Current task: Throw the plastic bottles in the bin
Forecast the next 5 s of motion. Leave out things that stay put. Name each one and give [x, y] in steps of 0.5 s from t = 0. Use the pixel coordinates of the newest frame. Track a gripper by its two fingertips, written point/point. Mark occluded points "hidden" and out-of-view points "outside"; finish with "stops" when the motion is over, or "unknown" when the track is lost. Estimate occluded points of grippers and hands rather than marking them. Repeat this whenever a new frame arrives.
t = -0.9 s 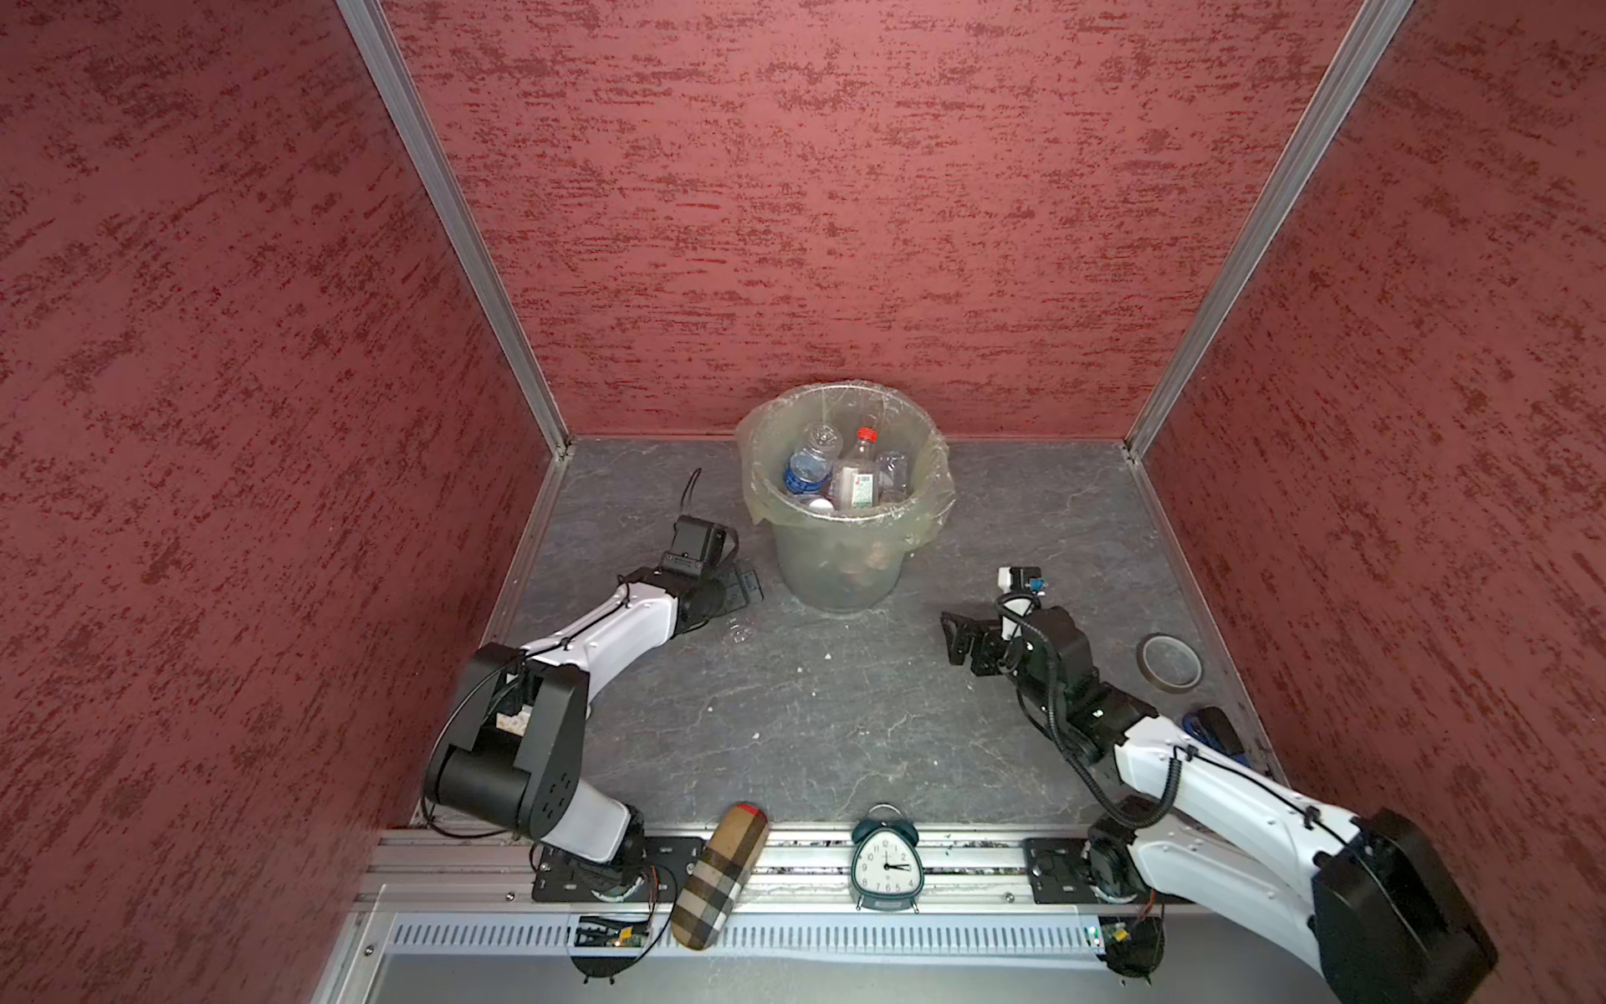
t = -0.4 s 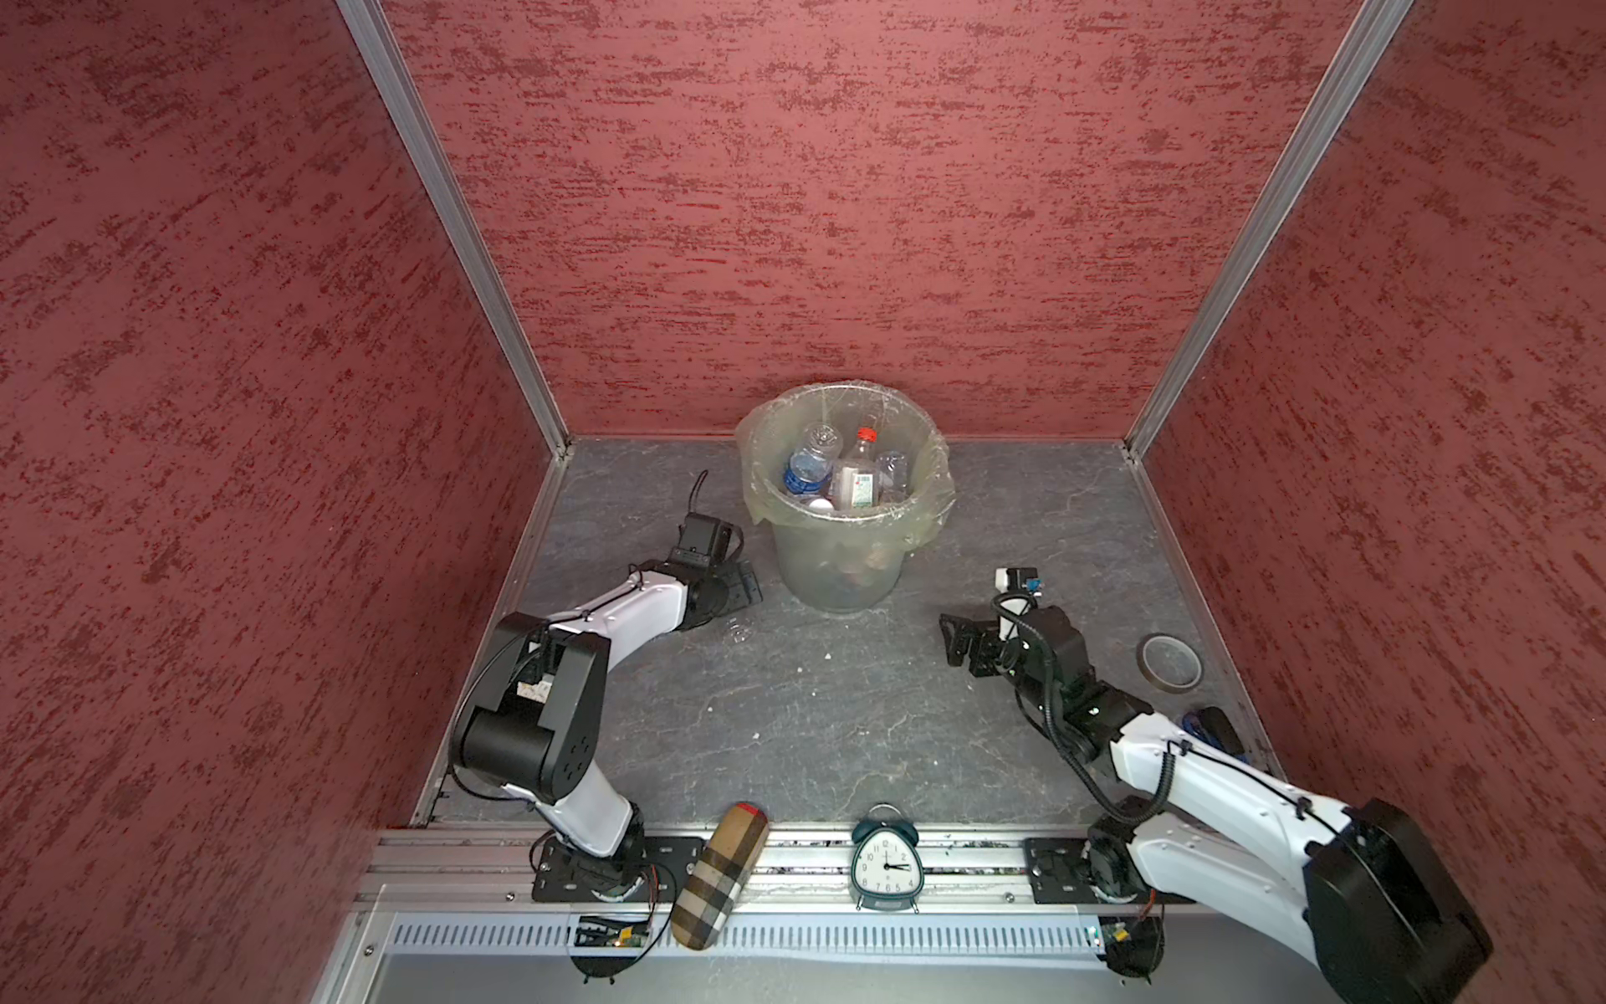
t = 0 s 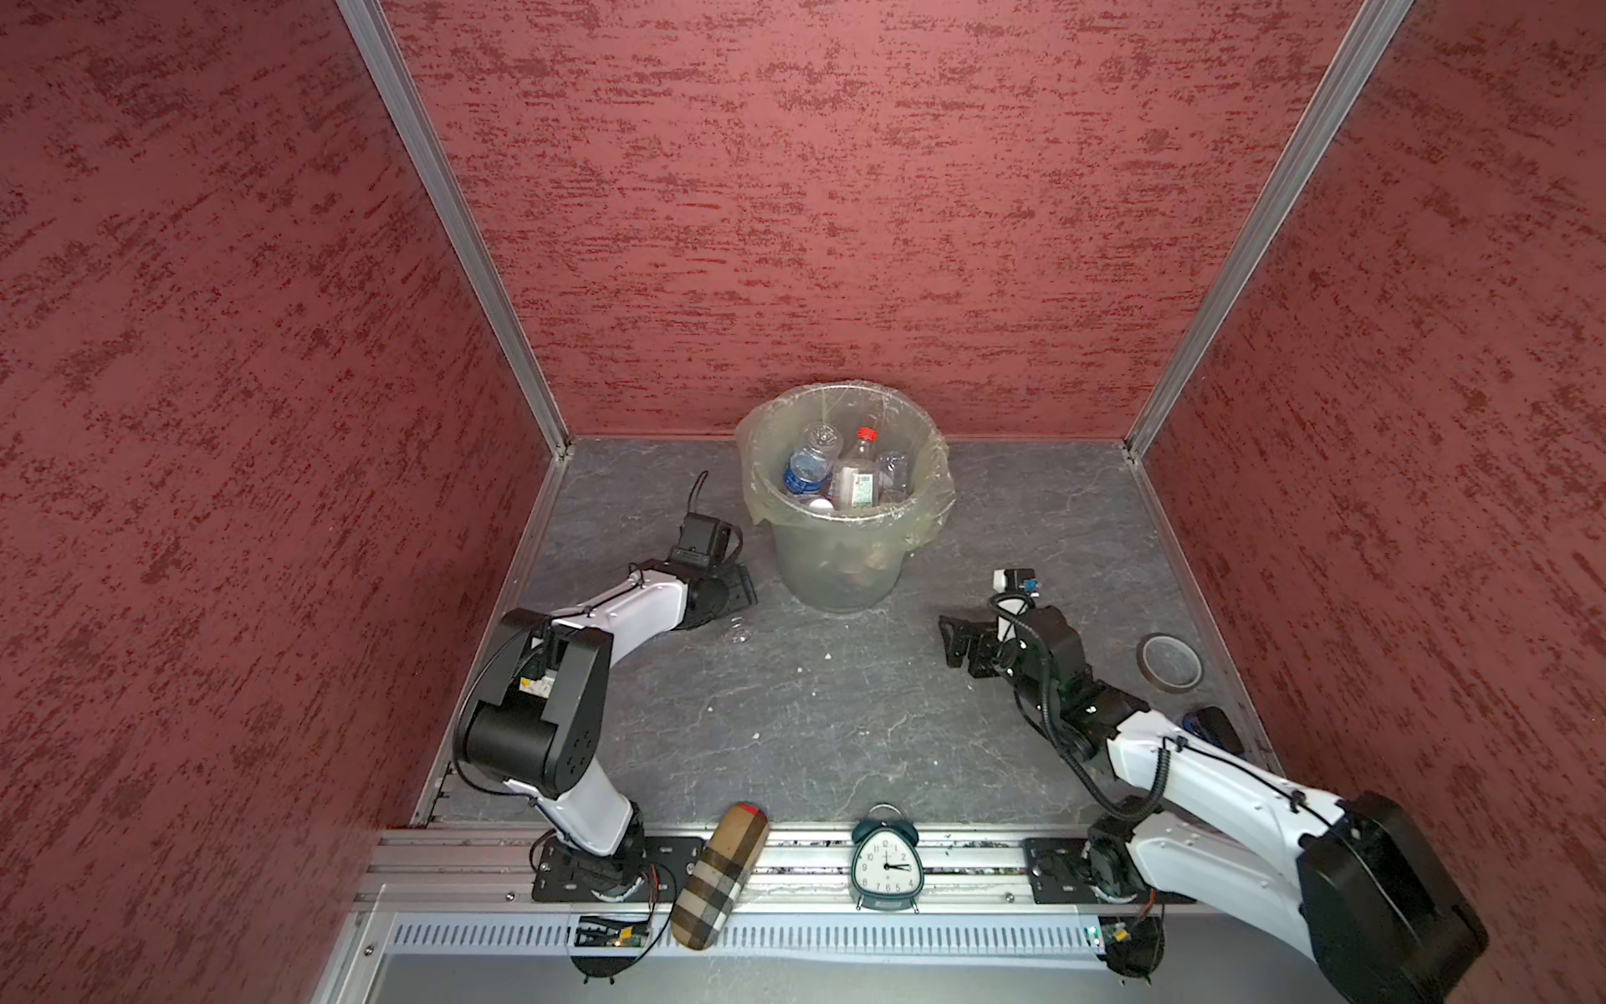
clear bottle with blue label and white cap: [725, 595] [724, 592] [719, 579] [721, 579] [732, 552] [785, 427] [833, 416] stops
robot's left gripper: [708, 606]/[747, 591] [713, 610]/[746, 597] [703, 597]/[736, 587] [716, 598]/[751, 598] [714, 586]/[749, 590] [776, 443]/[815, 448] [779, 376]/[842, 374] [758, 380]/[822, 380] [683, 480]/[742, 468] [627, 577]/[685, 556] [624, 583]/[686, 578]
robot's right gripper: [941, 619]/[997, 617] [941, 621]/[996, 618] [940, 621]/[995, 619] [940, 619]/[995, 616] [940, 618]/[996, 614] [940, 618]/[996, 615] [940, 618]/[996, 615] [940, 619]/[996, 616] [954, 609]/[1012, 610] [1022, 546]/[1085, 564] [1036, 559]/[1101, 567]

